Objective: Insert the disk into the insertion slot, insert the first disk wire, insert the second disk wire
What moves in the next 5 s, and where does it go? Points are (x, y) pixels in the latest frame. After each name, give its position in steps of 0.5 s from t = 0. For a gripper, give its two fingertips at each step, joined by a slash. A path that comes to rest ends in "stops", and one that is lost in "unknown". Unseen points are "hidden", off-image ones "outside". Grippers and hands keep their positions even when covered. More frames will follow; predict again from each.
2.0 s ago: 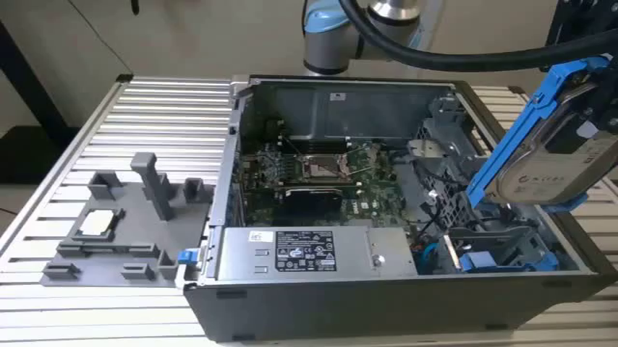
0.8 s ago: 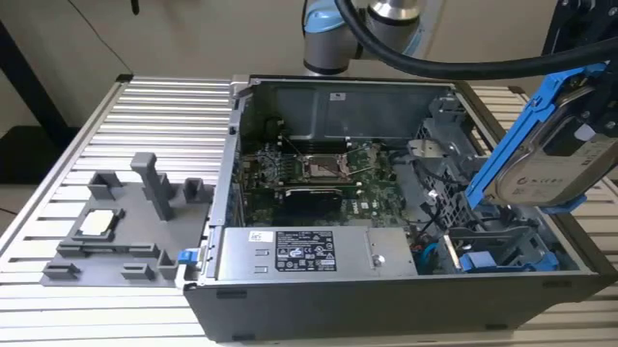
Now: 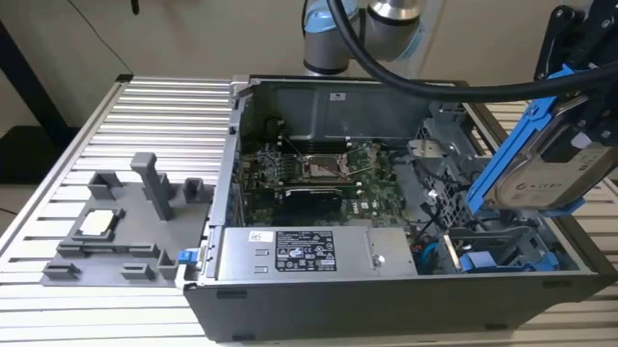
hard disk in blue caddy: (551, 153) (549, 157) (547, 160) (545, 164) (542, 167) (540, 171) (538, 174) (536, 177) (533, 181) (530, 185) (528, 188)
gripper: (537, 142)/(552, 159) (534, 146)/(550, 163) (531, 150)/(547, 167) (528, 154)/(543, 171) (525, 158)/(539, 176) (522, 162)/(537, 179) (521, 165)/(534, 182) (518, 168)/(532, 185) (516, 172)/(529, 189) (513, 176)/(526, 193) (511, 179)/(523, 197)

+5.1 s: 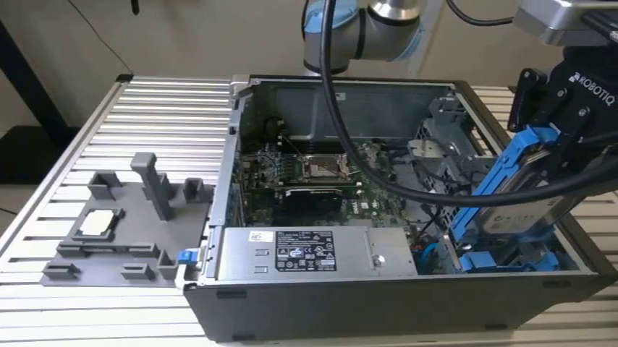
hard disk in blue caddy: (527, 189) (526, 192) (524, 194) (523, 196) (522, 199) (520, 201) (517, 205) (514, 211) (510, 215) (508, 218) (505, 221)
gripper: (511, 180)/(523, 197) (509, 182)/(521, 199) (507, 184)/(519, 202) (507, 187)/(519, 204) (507, 190)/(519, 207) (507, 193)/(518, 211) (503, 198)/(515, 215) (499, 203)/(510, 220) (495, 208)/(506, 225) (492, 212)/(503, 229) (490, 215)/(500, 232)

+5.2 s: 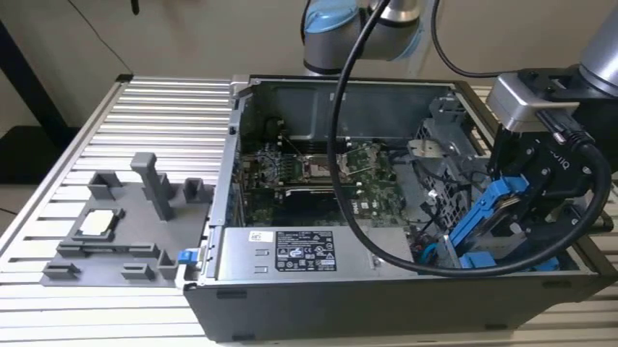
hard disk in blue caddy: (504, 222) (502, 224) (495, 237) (491, 246) stops
gripper: (490, 215)/(500, 232) (490, 215)/(500, 232) (489, 212)/(502, 235) (493, 206)/(507, 230) (500, 197)/(516, 220) (505, 195)/(520, 218) (516, 192)/(532, 215) (527, 188)/(544, 211) (527, 182)/(543, 204) (521, 178)/(537, 199) (521, 182)/(538, 203)

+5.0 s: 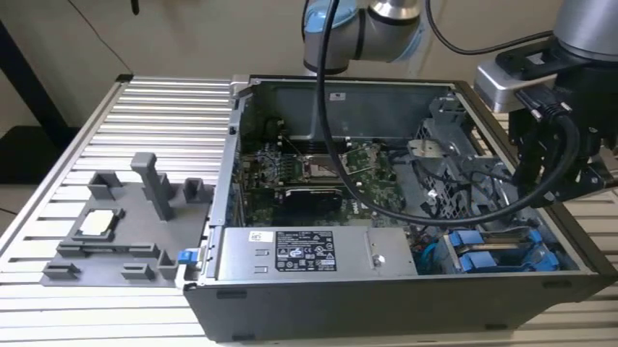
gripper: (521, 182)/(538, 203) (521, 182)/(538, 203) (525, 187)/(533, 198) (527, 190)/(531, 196) (527, 190)/(531, 196) (523, 191)/(528, 197) (518, 193)/(523, 199) (516, 194)/(520, 200) (517, 195)/(522, 201) (517, 194)/(522, 200) (513, 189)/(517, 195)

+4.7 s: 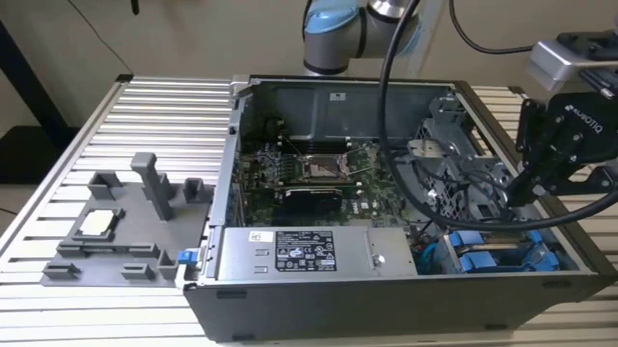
gripper: (515, 192)/(520, 198) (516, 192)/(520, 199) (523, 204)/(528, 211) (529, 218)/(533, 225) (527, 220)/(532, 227) (522, 214)/(526, 221) (520, 217)/(524, 224) (517, 214)/(520, 221) stops

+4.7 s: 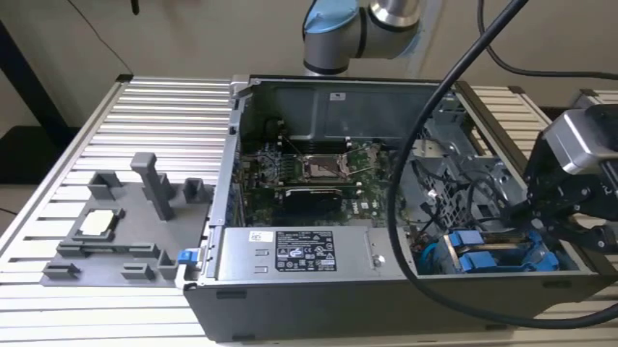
gripper: (516, 214)/(519, 221) (516, 216)/(519, 223) (517, 218)/(520, 225) (517, 219)/(520, 226) (517, 220)/(520, 227) (516, 221)/(519, 228) (515, 222)/(518, 229) (514, 223)/(517, 230) (512, 225)/(515, 232) (511, 225)/(515, 233) (515, 218)/(521, 231)

